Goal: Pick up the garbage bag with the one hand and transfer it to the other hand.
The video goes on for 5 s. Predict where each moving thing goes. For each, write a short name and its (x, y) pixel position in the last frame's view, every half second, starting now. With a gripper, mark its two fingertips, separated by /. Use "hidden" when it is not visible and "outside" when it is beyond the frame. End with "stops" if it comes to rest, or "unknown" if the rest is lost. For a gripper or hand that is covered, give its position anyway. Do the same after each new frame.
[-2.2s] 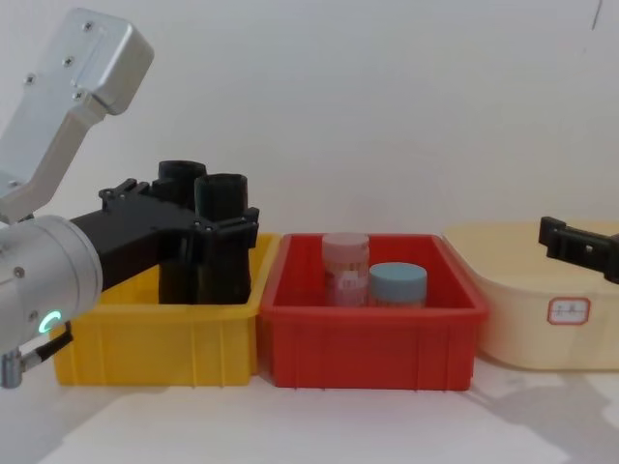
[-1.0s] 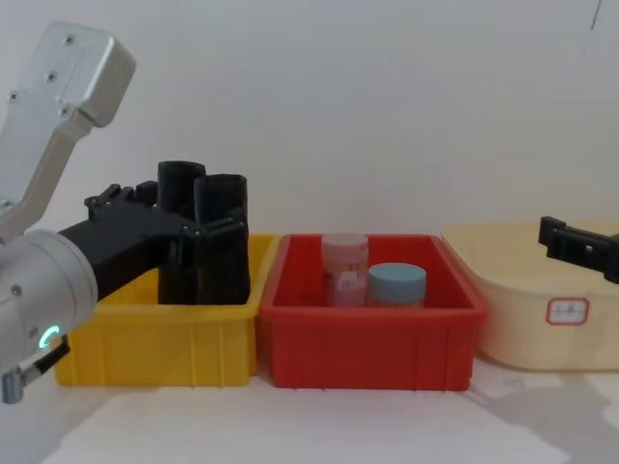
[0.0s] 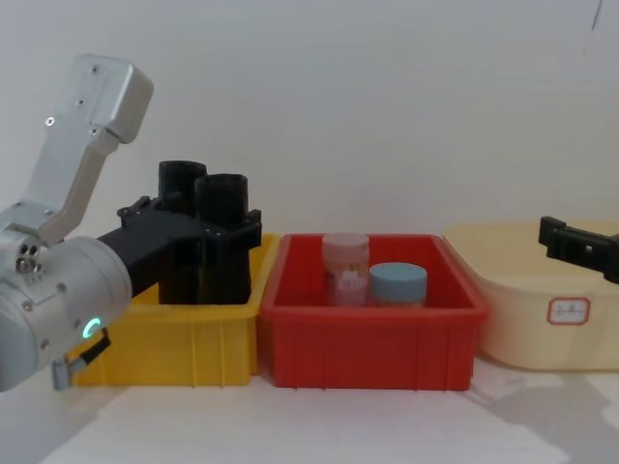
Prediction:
black garbage bag roll: (223, 255) (225, 247) (229, 218) (303, 158) (377, 98) (482, 110) (549, 128) (573, 134) (579, 135) (582, 135) (584, 135)
left gripper: (256, 228)/(176, 207) (254, 210)/(196, 198) (253, 169)/(208, 163) (330, 96)/(286, 93) (406, 22)/(364, 22) (513, 37)/(475, 38) (582, 57)/(547, 57) (607, 62)/(572, 61) (613, 62)/(577, 61) stops
right gripper: (545, 233)/(617, 225) (545, 233)/(617, 225) (545, 233)/(617, 225) (545, 233)/(617, 225) (545, 233)/(617, 225) (545, 233)/(617, 225) (545, 233)/(617, 225) (545, 232)/(617, 225) (540, 216)/(617, 208) (533, 197)/(617, 189) (527, 185)/(608, 176)

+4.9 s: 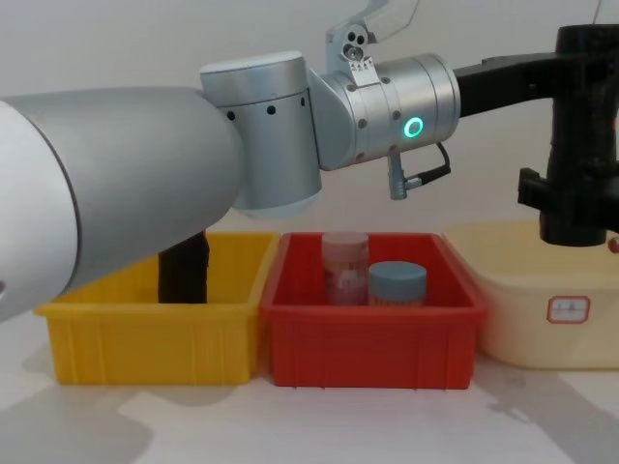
left gripper: (617, 63)/(580, 62) (617, 66)/(562, 62) (617, 66)/(561, 62) (617, 66)/(560, 63) (617, 66)/(559, 63) (617, 66)/(558, 63) (598, 50)/(522, 45) (534, 27)/(442, 20) (420, 6)/(319, 0) (301, 29)/(197, 17) (245, 42)/(139, 28)
right gripper: (523, 187)/(609, 177) (543, 180)/(605, 173) outside outside outside outside outside outside (512, 141)/(602, 137) (439, 162)/(528, 152) (389, 192)/(475, 171)

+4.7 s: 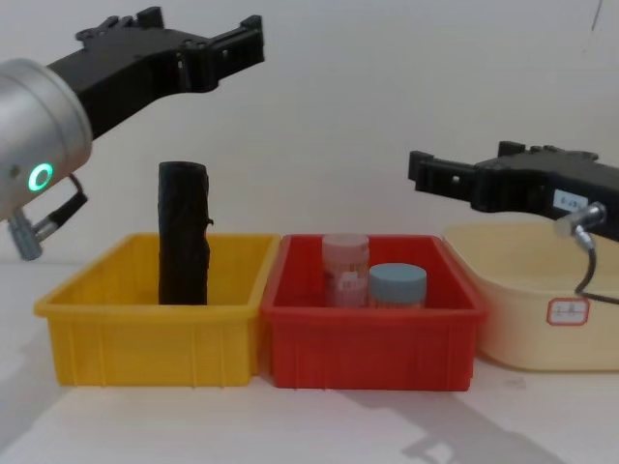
left gripper: (258, 40)/(154, 26) (236, 44)/(130, 30) (214, 48)/(105, 34) stops
right gripper: (414, 170)/(503, 157) (372, 207)/(457, 181) (331, 245)/(410, 205) (340, 247)/(415, 210) (366, 257)/(435, 222) (353, 273)/(421, 236) (350, 273)/(417, 238) (347, 273)/(414, 241) (353, 276)/(420, 246) (360, 287)/(426, 256) (373, 289)/(428, 264)

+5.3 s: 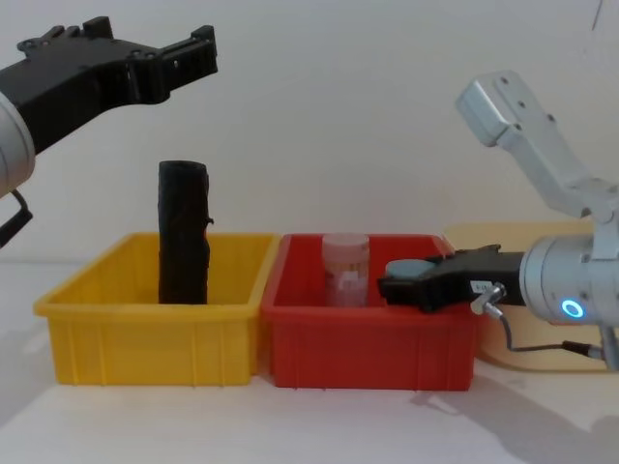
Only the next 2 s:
toothpick jar with blue lid: (409, 301) (412, 270) (431, 199) (509, 150) (571, 182)
right gripper: (383, 289)/(428, 268) (388, 250)/(434, 236) (411, 166)/(452, 163) (491, 114)/(531, 114) (549, 147)/(591, 149)

